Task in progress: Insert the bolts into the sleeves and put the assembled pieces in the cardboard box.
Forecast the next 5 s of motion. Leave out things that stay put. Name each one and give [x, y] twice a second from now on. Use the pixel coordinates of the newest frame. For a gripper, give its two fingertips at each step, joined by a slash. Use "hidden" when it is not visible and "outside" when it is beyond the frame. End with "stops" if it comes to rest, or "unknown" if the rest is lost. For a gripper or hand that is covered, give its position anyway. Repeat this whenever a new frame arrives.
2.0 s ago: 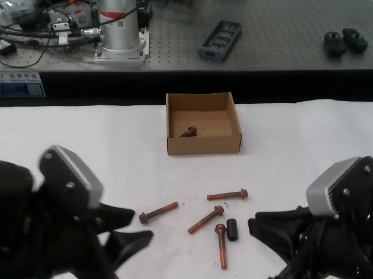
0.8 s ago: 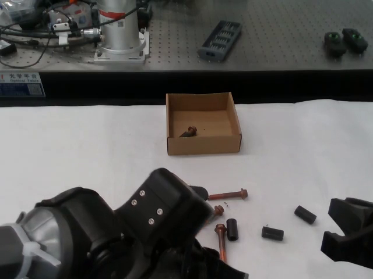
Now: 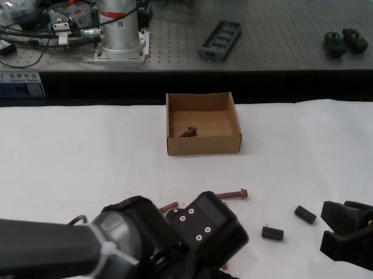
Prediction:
black cylindrical sleeve: hidden hidden hidden hidden [123, 206] [88, 196] [79, 201] [81, 202] [81, 189] [80, 182] [88, 173]
rusty flange bolt: [222, 245] hidden hidden hidden [222, 245] [222, 245] [222, 245] [222, 245] [224, 245] [229, 245] [234, 247]
robot's left gripper: outside outside outside [199, 262]/[210, 267] [117, 228]/[130, 230] [76, 216]/[89, 218] [69, 225]/[82, 226] [72, 226]/[85, 228] [72, 206]/[85, 208] [70, 207]/[84, 210] [72, 201]/[86, 205]
robot's right gripper: [332, 207]/[349, 208] [332, 208]/[349, 209] [334, 208]/[347, 208] [309, 226]/[320, 226] [283, 218]/[293, 219] [236, 199]/[246, 200] [220, 232]/[233, 234] [218, 245]/[231, 246] [220, 240]/[229, 240] [227, 244]/[236, 243] [229, 245]/[233, 244]

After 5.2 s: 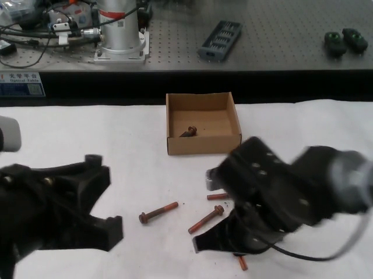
black cylindrical sleeve: [93, 167] [136, 201] [180, 235] [223, 269] [230, 268] [232, 254] [232, 253] [235, 246] [238, 243] [237, 239] [235, 235]
rusty flange bolt: [237, 248] [242, 232] [247, 215] [252, 199] [250, 201] [244, 198] [239, 195] stops
robot's left gripper: [88, 190]/[101, 194] [137, 230]/[147, 235] [186, 259]/[193, 265] outside outside outside outside [226, 264]/[233, 273] [232, 266]/[239, 275] [228, 259]/[236, 267] [225, 249]/[233, 253]
robot's right gripper: [233, 243]/[237, 242] [256, 177]/[259, 177] [248, 184]/[249, 184] [250, 192]/[251, 191] [249, 194]/[250, 193] [243, 195]/[243, 194] [236, 189]/[237, 188] [236, 190]/[236, 190] [236, 189]/[236, 188] stops

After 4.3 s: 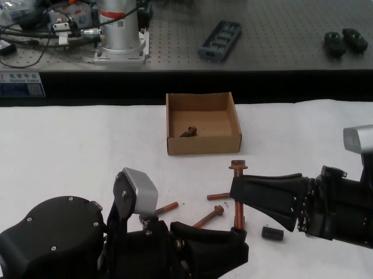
black cylindrical sleeve: [238, 241] [236, 236] [234, 232] [235, 234] [231, 230] [213, 198] [188, 146] [189, 118] [197, 114] [190, 103] hidden
rusty flange bolt: [238, 194] [238, 196] [237, 198] [237, 203] [232, 209] [213, 193] [188, 147] [189, 121] [196, 116] [190, 106] hidden
robot's left gripper: [231, 263]/[237, 271] [227, 256]/[234, 262] [225, 251]/[233, 254] [231, 259]/[238, 264] [226, 251]/[234, 258] [220, 230]/[228, 236] [174, 142]/[182, 145] [189, 134]/[196, 137] [195, 125]/[201, 128] [186, 113]/[192, 117] [194, 118]/[200, 121]
robot's right gripper: [236, 188]/[236, 187] [235, 188]/[236, 187] [236, 192]/[237, 191] [234, 201]/[234, 200] [234, 206]/[235, 202] [236, 190]/[240, 188] [242, 230]/[247, 231] [219, 267]/[224, 265] outside outside outside

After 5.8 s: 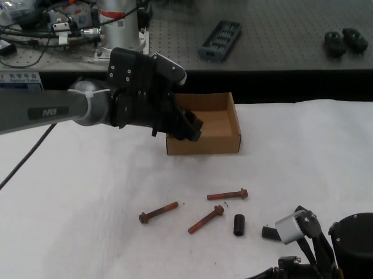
robot's left gripper: [183, 125]/[199, 135] [147, 136]/[160, 146] [148, 160]/[164, 167] [164, 166]/[181, 168] [171, 165]/[184, 169] [215, 191]/[230, 196] [225, 202]/[242, 206] [203, 214]/[218, 223] [194, 231]/[208, 242] [201, 223]/[214, 235] [197, 230]/[208, 243]
robot's right gripper: outside [231, 232]/[237, 231] [242, 187]/[249, 187] [248, 194]/[256, 194] [257, 201]/[264, 201] [282, 211]/[291, 212] [325, 173]/[334, 175] [326, 186]/[336, 187] [324, 186]/[334, 187] [321, 187]/[331, 188] [321, 187]/[330, 188]

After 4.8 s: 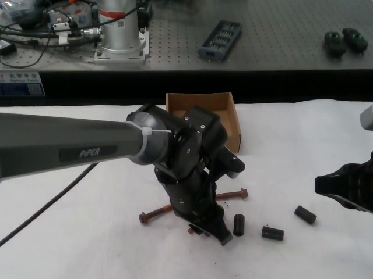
rusty flange bolt: [207, 219] [207, 219] [207, 219] [207, 219] [219, 218] [216, 222] [203, 227] [192, 230] stops
robot's left gripper: [198, 231]/[209, 244] [199, 228]/[210, 241] [203, 226]/[213, 241] [204, 231]/[210, 240] [210, 236]/[214, 239] [221, 236]/[225, 238] [190, 244]/[193, 248] [181, 236]/[193, 249] [187, 228]/[197, 239] [191, 232]/[200, 242] [190, 239]/[199, 249]

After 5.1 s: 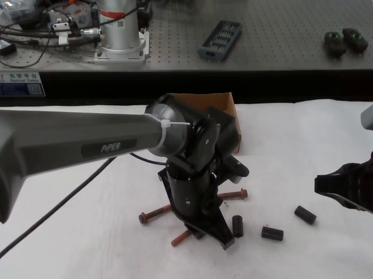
black cylindrical sleeve: [238, 226] [238, 226] [238, 226] [238, 226] [238, 226] [237, 226] [239, 228] [243, 230] [243, 230] [235, 237] [224, 250]
rusty flange bolt: [190, 231] [194, 204] [200, 133] [156, 117] [122, 100] [101, 81] [93, 74] [94, 74] [93, 74] [115, 105] [152, 156]
robot's left gripper: [192, 240]/[199, 246] [193, 236]/[197, 240] [201, 138]/[206, 139] [158, 128]/[163, 127] [103, 89]/[108, 87] [90, 80]/[95, 78] [92, 81]/[97, 79] [93, 83]/[97, 81] [93, 83]/[97, 81] [106, 152]/[110, 151] [143, 167]/[146, 165]
robot's right gripper: [321, 187]/[330, 188] [319, 190]/[328, 191] [271, 218]/[281, 219] [241, 213]/[255, 214] [232, 224]/[246, 224] [231, 225]/[245, 225] [235, 226]/[244, 227] [240, 235]/[252, 235] [241, 235]/[248, 234] [218, 219]/[225, 217] [222, 258]/[226, 254]

